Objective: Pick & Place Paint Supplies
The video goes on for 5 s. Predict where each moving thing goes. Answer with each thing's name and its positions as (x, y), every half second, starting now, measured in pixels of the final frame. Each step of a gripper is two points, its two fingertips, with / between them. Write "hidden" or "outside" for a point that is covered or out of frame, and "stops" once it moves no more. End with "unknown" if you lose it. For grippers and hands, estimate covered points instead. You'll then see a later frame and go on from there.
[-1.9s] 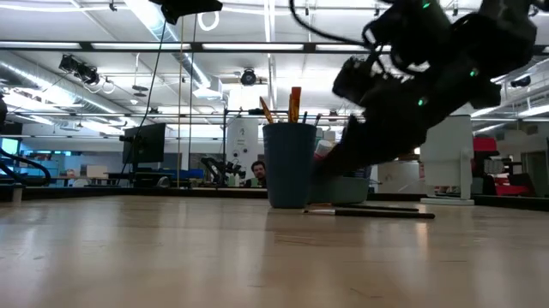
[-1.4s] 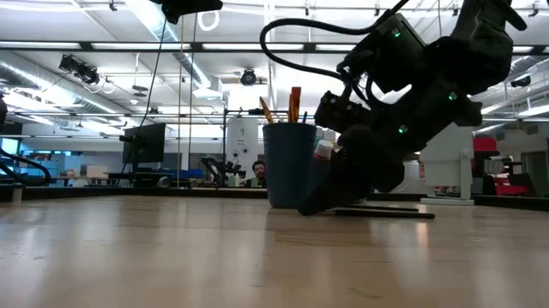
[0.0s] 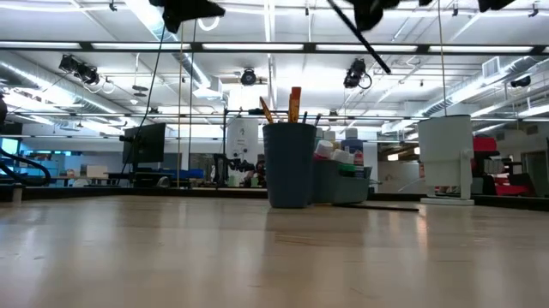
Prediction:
thick black paintbrush: (352, 26) (339, 3) (330, 2) (322, 2) (321, 2) (317, 21) (293, 69) (291, 127) (285, 148) stops
robot's left gripper: (224, 11)/outside (278, 18)/(282, 2) outside outside outside (319, 3)/(320, 1) (295, 37)/(296, 36) (299, 97)/(300, 96) (295, 121)/(297, 120) (293, 121)/(300, 118) (291, 63)/(298, 57)
robot's right gripper: outside outside outside outside outside outside (335, 37)/(337, 40) (347, 71)/(349, 72) (351, 83)/(352, 84) (355, 94)/(356, 97) (358, 148)/(361, 147)

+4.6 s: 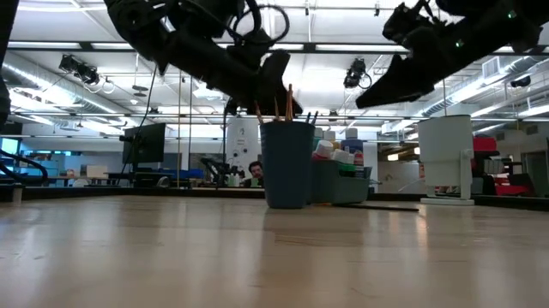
thin black paintbrush: (365, 206) (365, 206) (365, 206) (365, 206) (365, 206) (365, 206) (364, 206) (361, 206) (362, 206) (381, 198) (401, 134)
robot's left gripper: (294, 116)/(302, 113) (286, 46)/(293, 41) (280, 38)/(286, 34) (280, 40)/(286, 35) (282, 35)/(288, 30) (282, 34)/(288, 28) (282, 34)/(288, 28) (282, 33)/(289, 27) (282, 32)/(289, 27) (285, 30)/(291, 23) (291, 22)/(295, 14)
robot's right gripper: (356, 101)/(357, 104) (359, 165)/(362, 163) (343, 205)/(350, 201) (344, 214)/(348, 213) (353, 216)/(357, 214) (346, 209)/(349, 207) (341, 200)/(344, 199) (336, 212)/(338, 211) (338, 214)/(338, 214) (349, 205)/(349, 205) (364, 140)/(364, 140)

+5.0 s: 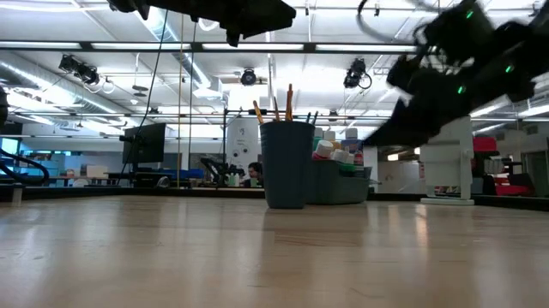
thin black paintbrush: (401, 134) hidden (348, 6) (344, 7) (337, 8) (330, 15) (305, 46) (271, 82) (277, 138) (282, 151) (282, 151)
robot's left gripper: (291, 23)/(295, 15) (295, 13)/(297, 2) outside outside outside outside (284, 10)/(284, 9) (255, 47)/(255, 47) (263, 97)/(264, 95) (269, 90)/(272, 86) (259, 29)/(259, 26)
robot's right gripper: (363, 148)/(363, 148) (379, 19)/(379, 19) outside outside outside outside (317, 27)/(318, 35) (332, 55)/(333, 61) (332, 55)/(332, 61) (332, 54)/(332, 61) (335, 41)/(335, 45)

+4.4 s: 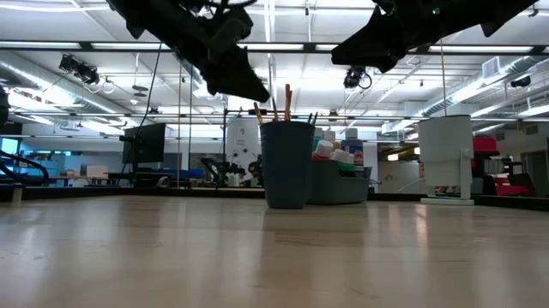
robot's left gripper: (266, 101)/(269, 98) (262, 37)/(263, 33) (250, 16)/(250, 15) outside (164, 2)/(164, 2) (160, 8)/(159, 7) outside (127, 4)/(126, 4) (133, 21)/(133, 21) (141, 47)/(141, 46) (140, 57)/(139, 57)
robot's right gripper: (332, 55)/(332, 61) (333, 46)/(333, 52) (352, 25)/(352, 26) (395, 7)/(395, 7) (433, 7)/(433, 7) (445, 21)/(445, 21) (444, 39)/(443, 39) (445, 43)/(444, 44) (443, 49)/(442, 50) stops

